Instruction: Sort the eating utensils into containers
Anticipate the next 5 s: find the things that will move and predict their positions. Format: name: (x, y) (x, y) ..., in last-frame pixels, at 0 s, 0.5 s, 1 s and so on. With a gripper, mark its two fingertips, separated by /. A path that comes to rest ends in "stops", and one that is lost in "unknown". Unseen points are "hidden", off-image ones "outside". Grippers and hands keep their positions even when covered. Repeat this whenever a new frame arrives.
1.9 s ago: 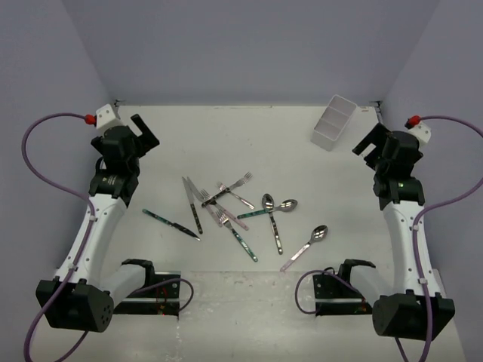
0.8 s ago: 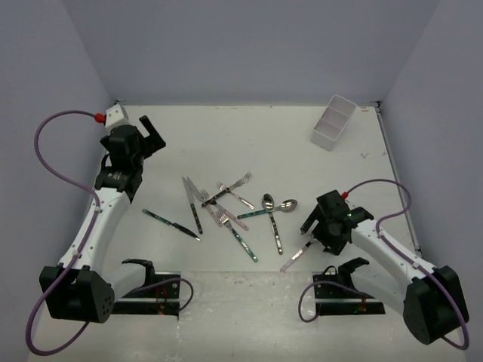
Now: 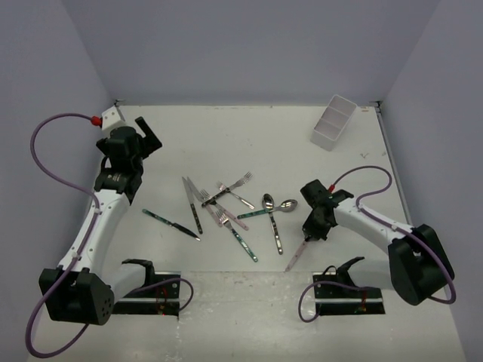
pink-handled spoon: (303, 244) (342, 150) hidden hidden hidden hidden (349, 113) stops
black-handled spoon: (272, 224) (272, 224) (272, 224) (272, 224) (272, 224) (272, 224) (272, 224) (273, 224) (275, 223) (281, 199) (277, 184)
green-handled spoon: (267, 210) (267, 210) (267, 210) (267, 210) (267, 210) (267, 210) (267, 210) (267, 210) (267, 210) (271, 194) (262, 189)
robot's left gripper: (126, 148)/(151, 134) (130, 150)/(154, 136) (137, 154)/(162, 142) (140, 152)/(164, 140) (140, 153)/(164, 141) (140, 155)/(164, 143) (143, 157)/(167, 146) (150, 161)/(174, 151) (151, 159)/(174, 149) (149, 159)/(173, 149) (146, 159)/(170, 148)
robot's right gripper: (308, 238)/(309, 238) (339, 146)/(340, 147) (364, 49)/(364, 50) (365, 63)/(365, 63) (354, 86)/(356, 86) (342, 88)/(362, 97) (301, 118)/(326, 127) (267, 218)/(292, 214) (271, 225)/(283, 223) (283, 208)/(283, 207) (279, 183)/(280, 183)

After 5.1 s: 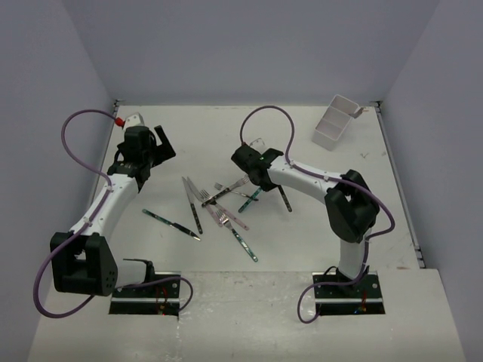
black-handled spoon: (275, 182) (309, 151) hidden (342, 72) hidden hidden hidden hidden (353, 108) stops
green-handled spoon: (258, 190) (274, 178) (274, 176) (274, 176) (274, 176) (274, 176) (274, 176) (274, 176) (274, 176) (274, 177) (277, 174)
robot's left gripper: (146, 159)/(170, 148) (144, 155)/(168, 144) (144, 154)/(168, 143) (144, 147)/(169, 136) (144, 144)/(168, 134) (144, 145)/(169, 135) (144, 145)/(169, 135) (145, 145)/(169, 136) (148, 152)/(172, 143) (149, 156)/(173, 146) (147, 153)/(171, 143)
robot's right gripper: (280, 182)/(280, 182) (308, 143)/(308, 142) (318, 105)/(318, 105) (342, 67)/(342, 67) (355, 83)/(355, 83) (351, 90)/(352, 90) (344, 90)/(361, 97) (321, 83)/(346, 95) (270, 160)/(292, 169) (271, 177)/(280, 181) (276, 179)/(278, 180)

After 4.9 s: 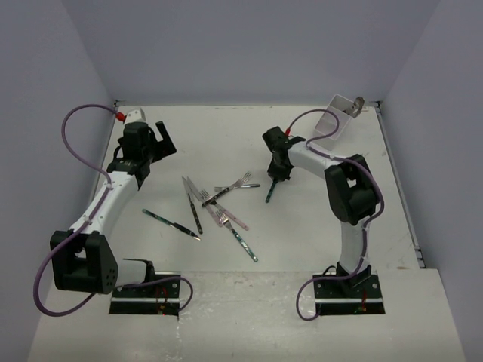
green-handled spoon: (277, 177) (281, 149) (334, 80) (344, 77) hidden hidden (353, 109) stops
green-handled fork: (237, 236) (237, 236) (237, 236) (237, 236) (237, 236) (237, 236) (237, 236) (237, 236) (237, 236) (235, 222) (296, 144)
robot's left gripper: (147, 153)/(171, 143) (146, 153)/(171, 143) (146, 149)/(170, 139) (148, 144)/(173, 136) (147, 145)/(172, 136) (146, 145)/(170, 136) (148, 167)/(172, 156) (149, 197)/(172, 184) (144, 205)/(166, 188) stops
robot's right gripper: (276, 179)/(278, 180) (280, 151)/(282, 152) (334, 79)/(336, 80) (347, 79)/(349, 80) (345, 94)/(348, 95) (340, 73)/(364, 80) (264, 125)/(290, 118) (230, 229)/(248, 211) (238, 248)/(250, 235) (239, 236)/(239, 235) (297, 133)/(298, 133)

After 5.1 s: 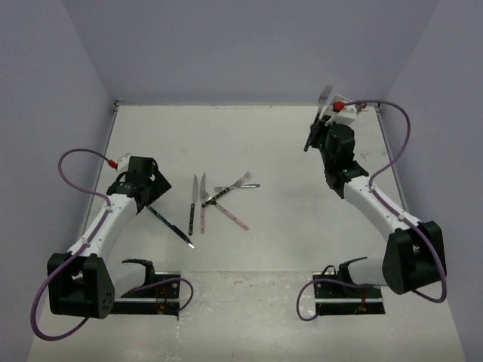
green-handled fork: (318, 118) (362, 90) (361, 93) (353, 106) (346, 120) (342, 127) hidden hidden hidden (342, 127) (342, 127)
green-handled knife: (171, 227) (171, 227) (171, 227) (171, 227) (171, 227) (170, 227) (170, 225) (180, 202) hidden hidden hidden
robot's left gripper: (142, 205)/(164, 188) (141, 196)/(163, 179) (141, 193)/(163, 177) (140, 194)/(161, 178) (138, 206)/(158, 189) (145, 225)/(162, 210) (158, 215)/(158, 215) (184, 174)/(184, 174) (230, 150)/(230, 151) (247, 161)/(247, 161) (236, 197)/(236, 197)
robot's right gripper: (313, 126)/(314, 126) (356, 98)/(356, 98) (356, 97)/(357, 98) (349, 100)/(355, 104) (328, 91)/(350, 101) (314, 86)/(341, 93) (321, 94)/(348, 104) (300, 120)/(327, 117) (270, 164)/(287, 139) (273, 170)/(280, 140) (287, 141)/(303, 122)

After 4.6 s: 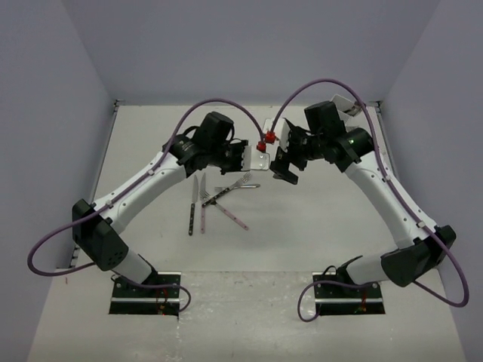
green-handled knife: hidden hidden (231, 173) (234, 174) (234, 174) (235, 154) (297, 112) (346, 86) (339, 92) (344, 99) (335, 106)
robot's left gripper: (248, 165)/(248, 165) (234, 197)/(234, 197) (244, 189)/(244, 189) (246, 191)/(246, 191) (245, 191)/(245, 191) (251, 182)/(241, 191) (244, 144)/(246, 173) (190, 117)/(216, 127) (168, 124)/(195, 123) (168, 128)/(194, 127) (166, 134)/(192, 133)
robot's right gripper: (275, 175)/(281, 147) (276, 128)/(291, 113) (235, 159)/(243, 151) (223, 173)/(233, 168) (232, 185)/(232, 185) (231, 172)/(232, 171) (293, 111)/(294, 111) (340, 87)/(341, 87) (334, 95)/(335, 95) (337, 102)/(338, 102) (341, 102)/(344, 103)

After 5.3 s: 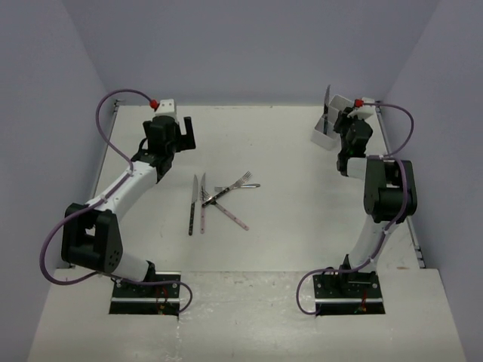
green-handled knife: (327, 110) (314, 121) stops
black-handled knife: (193, 204) (193, 204) (193, 204) (194, 196) (195, 178) (240, 161) (251, 153) (274, 127) (306, 113) (319, 113) (317, 116)
robot's left gripper: (163, 139)/(190, 136) (168, 164)/(193, 160) (175, 209)/(200, 205) (185, 211)/(191, 210) (193, 189)/(193, 189) (238, 170)/(238, 170) (247, 163)/(247, 163) (233, 148)/(256, 162) (186, 180)/(211, 182) (196, 195)/(219, 198) (207, 187)/(227, 198)
robot's right gripper: (340, 111)/(343, 112) (335, 94)/(362, 97) (303, 123)/(329, 123) (303, 131)/(328, 130) (273, 148)/(293, 143) (241, 150)/(258, 151) (242, 152)/(250, 153) (260, 135)/(261, 135) (316, 100)/(317, 100) (318, 106)/(318, 105) (313, 121)/(325, 114)

